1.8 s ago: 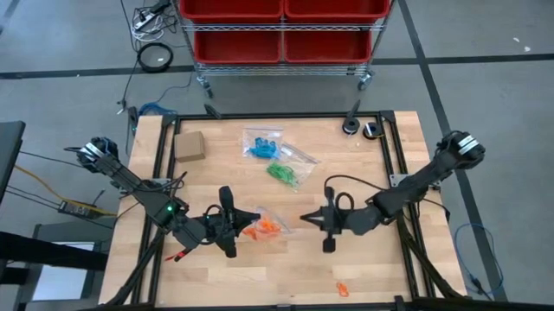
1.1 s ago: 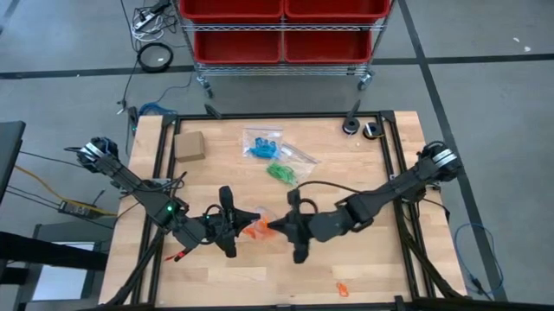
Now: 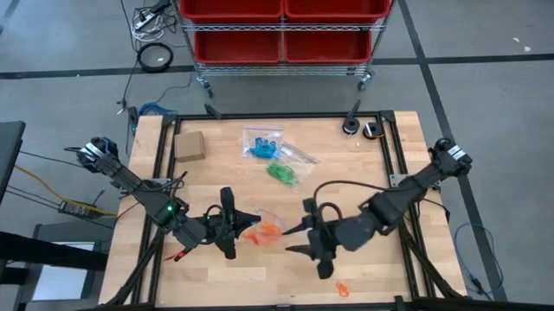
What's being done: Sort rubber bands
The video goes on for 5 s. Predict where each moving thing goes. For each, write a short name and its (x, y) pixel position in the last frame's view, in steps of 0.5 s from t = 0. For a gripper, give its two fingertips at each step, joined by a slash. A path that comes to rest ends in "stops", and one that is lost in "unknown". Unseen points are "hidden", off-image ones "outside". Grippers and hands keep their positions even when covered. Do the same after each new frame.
clear zip bag of orange rubber bands: (264, 227) (266, 225) (266, 226) (267, 229) (267, 231) (266, 229) (265, 228) (266, 230) (268, 231) (270, 228) (275, 225)
orange rubber band: (343, 289) (343, 289) hidden hidden hidden (279, 234) (271, 232) (271, 234) (272, 236) (272, 232) (276, 228)
robot's right gripper: (285, 246)/(282, 234) (309, 254)/(307, 242) (337, 299)/(335, 289) (345, 289)/(345, 284) (315, 245)/(315, 245) (280, 235)/(280, 235) (272, 235)/(272, 234) (275, 243)/(272, 233) (291, 234)/(290, 220) (311, 237)/(312, 225) (303, 237)/(304, 225)

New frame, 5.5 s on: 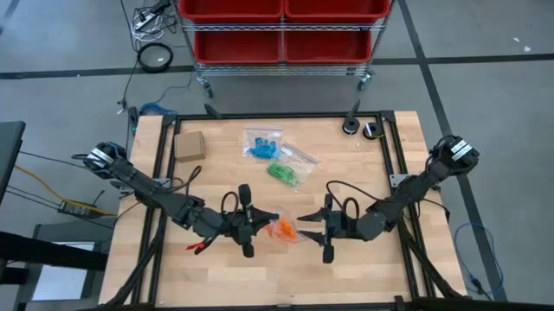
clear zip bag of orange rubber bands: (284, 226) (283, 225) (284, 224) (286, 224) (284, 226) (282, 228) (287, 231) (282, 227) (271, 228) (272, 228) (272, 223)
robot's left gripper: (278, 217)/(278, 217) (279, 216)/(279, 217) (280, 214)/(280, 215) (280, 214)/(280, 215) (280, 215)/(280, 215) (276, 221)/(276, 222) (267, 229)/(266, 230) (255, 231)/(254, 232) (249, 225)/(247, 226) (250, 214)/(245, 220) (231, 180)/(233, 189)
robot's right gripper: (297, 231)/(298, 220) (306, 239)/(306, 231) (304, 237)/(305, 225) (301, 233)/(302, 225) (301, 233)/(302, 228) (300, 234)/(300, 234) (292, 227)/(292, 227) (286, 219)/(286, 219) (280, 227)/(280, 227) (277, 222)/(277, 222) (279, 220)/(279, 220)

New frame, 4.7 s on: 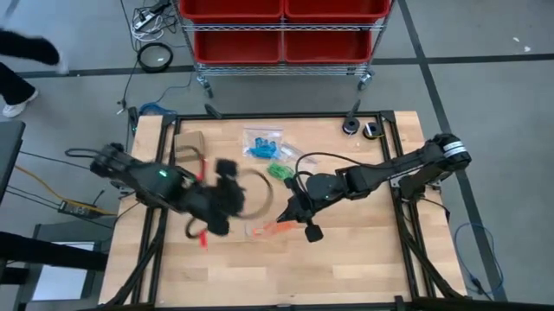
clear zip bag of orange rubber bands: (272, 227) (272, 220) (272, 213) (272, 210) (272, 209) (272, 206) (272, 206) (269, 206) (267, 217) (275, 223) (276, 225)
orange rubber band: (280, 226) (282, 220) (283, 213) (283, 210) (283, 210) (282, 208) (279, 209) (272, 208) (267, 216) (273, 225) (280, 226)
robot's left gripper: (247, 191)/(245, 200) (236, 194)/(238, 203) (239, 199)/(242, 206) (250, 204)/(254, 212) (238, 209)/(243, 217) (242, 204)/(246, 212) (250, 207)/(251, 211) (244, 207)/(244, 207) (247, 217)/(247, 217) (249, 217)/(249, 217) (234, 183)/(235, 186)
robot's right gripper: (278, 221)/(278, 221) (282, 217)/(282, 217) (283, 204)/(283, 204) (281, 197)/(281, 197) (281, 198)/(281, 198) (281, 198)/(281, 198) (280, 198)/(280, 198) (281, 200)/(281, 200) (286, 218)/(286, 218) stops

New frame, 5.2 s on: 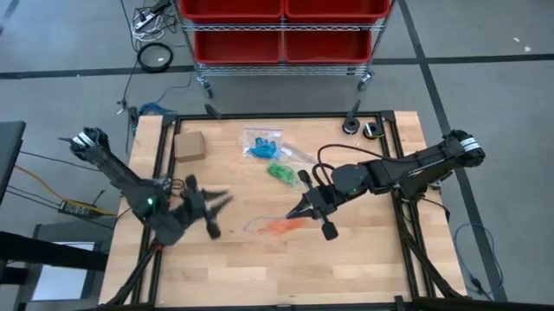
clear zip bag of orange rubber bands: (276, 225) (275, 221) (271, 211) (269, 209) (269, 210) (270, 210) (271, 210) (268, 213) (261, 217) (257, 213) (256, 216)
orange rubber band: (282, 225) (282, 221) (281, 211) (280, 211) (280, 211) (278, 211) (276, 212) (270, 215) (261, 219) (256, 213) hidden
robot's left gripper: (230, 189)/(233, 194) (240, 210)/(244, 226) (241, 212)/(244, 230) (245, 200)/(248, 215) (246, 204)/(248, 214) (246, 207)/(247, 212) (247, 210)/(247, 210) (246, 210)/(246, 210) (250, 215)/(250, 215) (248, 205)/(248, 205) (254, 211)/(254, 211)
robot's right gripper: (287, 217)/(287, 217) (284, 212)/(284, 212) (280, 201)/(280, 201) (279, 201)/(279, 201) (279, 201)/(279, 201) (279, 200)/(279, 200) (279, 200)/(279, 200) (279, 200)/(279, 199) (284, 206)/(282, 192) (262, 218)/(260, 205) (255, 218)/(253, 206)

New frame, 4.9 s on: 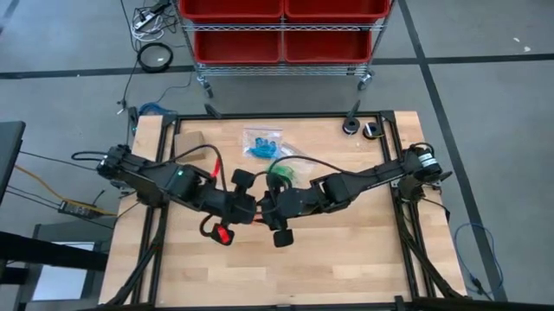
robot's right gripper: (255, 218)/(253, 206) (256, 215)/(255, 209) (256, 213)/(256, 212) (257, 213)/(257, 213) (258, 212)/(258, 212) (258, 211)/(258, 211) (258, 212)/(258, 212) (258, 212)/(258, 212) (273, 213)/(273, 213) (291, 216)/(291, 216) (301, 217)/(300, 216)

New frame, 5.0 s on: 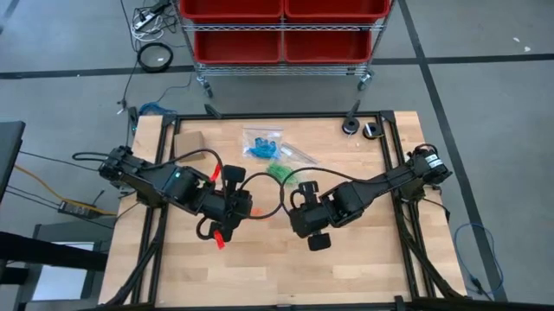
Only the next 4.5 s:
clear zip bag of orange rubber bands: (254, 211) hidden hidden (308, 164) (307, 160) (306, 157) stops
orange rubber band: (256, 212) hidden hidden (307, 167) (307, 165) stops
robot's left gripper: (247, 203)/(247, 203) (256, 193)/(256, 193) (286, 166)/(286, 167) (298, 148)/(298, 149) (289, 126)/(294, 135) (290, 150)/(289, 165) (239, 150)/(240, 166) (225, 159)/(225, 174) (225, 159)/(225, 174) (211, 153)/(212, 167)
robot's right gripper: (301, 217)/(300, 216) (315, 227)/(314, 216) (331, 232)/(336, 222) (330, 230)/(335, 221) (327, 229)/(332, 220) (320, 223)/(327, 214) (340, 183)/(347, 173) (359, 162)/(364, 152) (380, 158)/(380, 149) (378, 162)/(379, 154)

